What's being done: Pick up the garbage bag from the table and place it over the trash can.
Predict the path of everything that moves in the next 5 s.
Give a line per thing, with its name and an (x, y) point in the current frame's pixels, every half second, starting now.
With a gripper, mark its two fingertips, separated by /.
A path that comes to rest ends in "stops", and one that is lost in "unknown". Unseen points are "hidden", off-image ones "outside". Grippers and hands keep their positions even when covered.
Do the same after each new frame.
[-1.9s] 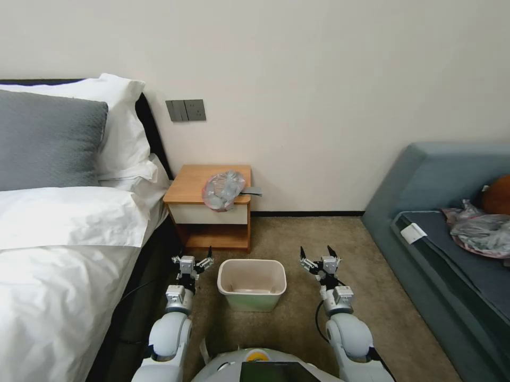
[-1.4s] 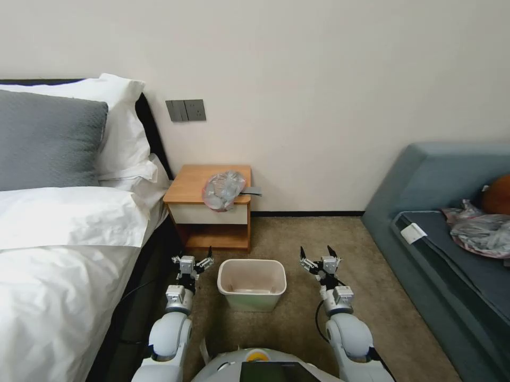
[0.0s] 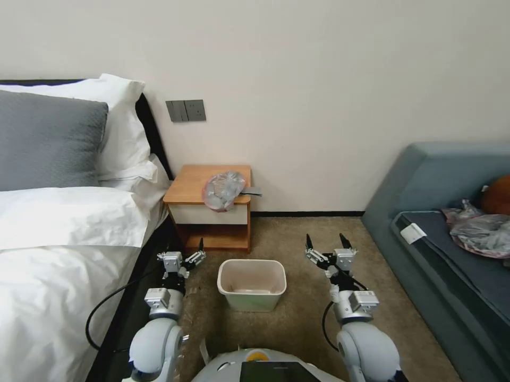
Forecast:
gray plastic garbage bag: (226, 191) (226, 191) (226, 191) (226, 191) (226, 191) (226, 191) (226, 191) (226, 191) (226, 191) (223, 200) (221, 209)
robot's left gripper: (172, 239)/(202, 238) (158, 234)/(192, 231) (158, 239)/(192, 236) (163, 237)/(196, 236) (159, 231)/(192, 228) stops
robot's right gripper: (340, 235)/(307, 235) (345, 235)/(311, 233) (337, 229)/(310, 221) (317, 222)/(310, 204) (294, 206)/(291, 188) (282, 199)/(281, 181) (269, 199)/(267, 183) (261, 199)/(258, 183) (256, 193)/(254, 183) (256, 188)/(256, 188) (258, 195)/(258, 195)

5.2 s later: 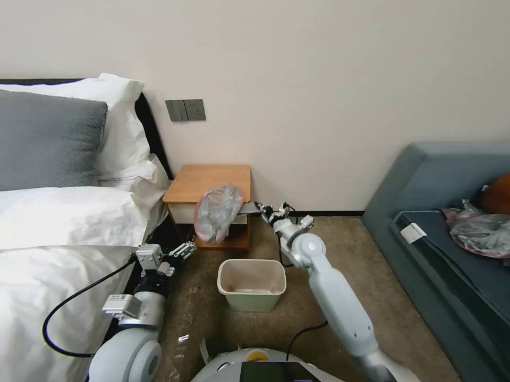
gray plastic garbage bag: (220, 213) (219, 237) (219, 261) (219, 276) (220, 276) (222, 276) (226, 277) stops
robot's left gripper: (158, 227)/(193, 226) (158, 226)/(193, 224) (158, 226)/(193, 224) (159, 224)/(194, 223) (160, 224)/(194, 223) (163, 225)/(197, 224) (171, 231)/(204, 232) (192, 246)/(221, 249) (203, 255)/(230, 257) (211, 260)/(231, 262) (206, 265)/(223, 266)
robot's right gripper: (255, 202)/(255, 202) (251, 227)/(251, 226) (253, 244)/(253, 244) (252, 257)/(251, 255) (259, 268)/(251, 258) (274, 272)/(260, 255) (289, 259)/(276, 241) (299, 249)/(285, 233) stops

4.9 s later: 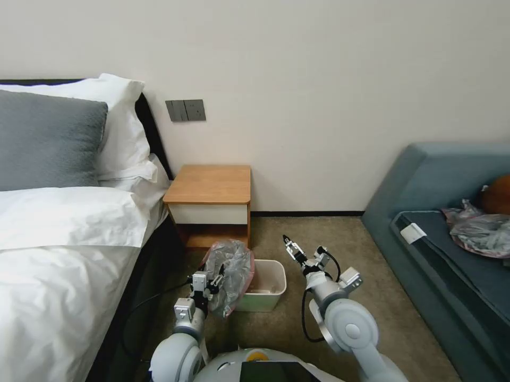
gray plastic garbage bag: (228, 277) (230, 276) (233, 275) (236, 274) (238, 274) (239, 274) (238, 274) (231, 257) (225, 240) (228, 237) (227, 236)
pale green trash can: (252, 284) (252, 284) (252, 284) (252, 284) (252, 284) (252, 284) (251, 285) (245, 265) (241, 244) (244, 242) (243, 241)
robot's left gripper: (205, 265)/(223, 265) (208, 267)/(223, 267) (212, 267)/(226, 268) (217, 265)/(231, 265) (217, 269)/(230, 269) (218, 272)/(231, 272) (221, 274)/(229, 274) (220, 261)/(221, 261) (211, 234)/(211, 234) stops
robot's right gripper: (298, 252)/(284, 236) (298, 253)/(284, 237) (298, 254)/(284, 238) (299, 255)/(285, 239) (301, 257)/(287, 240) (302, 257)/(288, 241) (303, 257)/(289, 240) (304, 246)/(287, 233) (278, 230)/(258, 229) (261, 240)/(243, 233) (260, 237)/(241, 232)

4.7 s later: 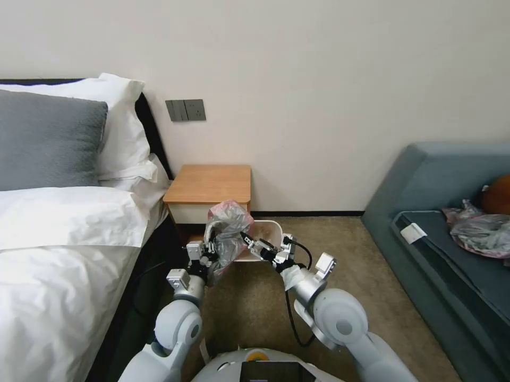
gray plastic garbage bag: (227, 236) (227, 236) (229, 236) (229, 237) (229, 239) (231, 241) (234, 241) (236, 238) stops
robot's right gripper: (259, 240)/(242, 233) (260, 234)/(241, 231) (255, 228)/(236, 227) (250, 225)/(235, 224) (245, 225)/(240, 224) (248, 223)/(248, 223) (264, 216)/(264, 216) (270, 204)/(270, 204) (276, 209)/(275, 209) (283, 215)/(273, 209) (289, 229)/(272, 221)

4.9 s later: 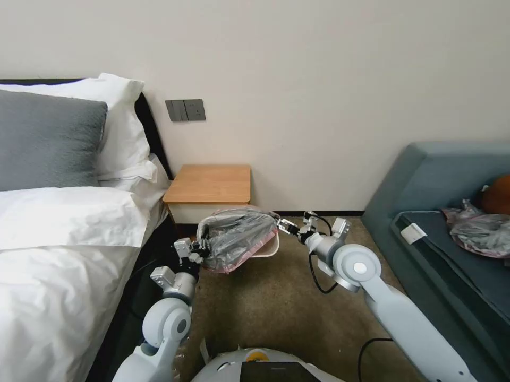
pale green trash can: (238, 236) (236, 234) (233, 230) (230, 228) (231, 229) (232, 231) (232, 229) stops
robot's left gripper: (206, 228)/(207, 228) (205, 228)/(206, 228) (201, 228)/(202, 227) (198, 227)/(199, 227) (198, 224)/(198, 224) (197, 220)/(197, 220) (198, 220)/(199, 220) (199, 222)/(200, 222) (200, 225)/(201, 224) (200, 226)/(200, 225) (195, 225)/(196, 225)
robot's right gripper: (288, 226)/(271, 217) (290, 222)/(272, 214) (295, 220)/(276, 213) (273, 227)/(259, 214) (266, 239)/(252, 223) (266, 241)/(252, 226) (262, 239)/(247, 225) (256, 234)/(246, 225) (251, 228)/(249, 226) (248, 233)/(248, 233) (245, 247)/(245, 247)

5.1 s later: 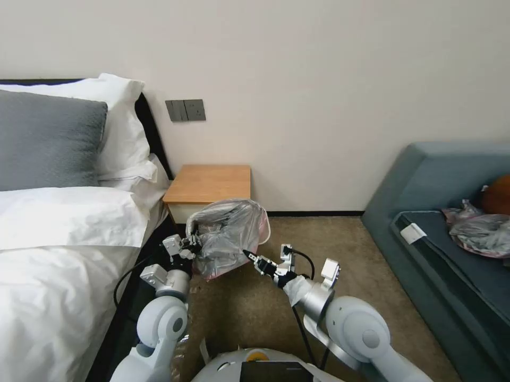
gray plastic garbage bag: (229, 238) (230, 236) (231, 230) (230, 232) (230, 232) (231, 232) (232, 230) (233, 230) (234, 229) stops
robot's right gripper: (244, 252)/(244, 252) (256, 252)/(256, 252) (268, 242)/(268, 242) (281, 244)/(271, 244) (288, 236)/(267, 234) (282, 215)/(262, 213) (277, 208)/(259, 205) (276, 208)/(263, 206) (273, 205)/(267, 203) (270, 201)/(270, 201) (272, 194)/(272, 194)

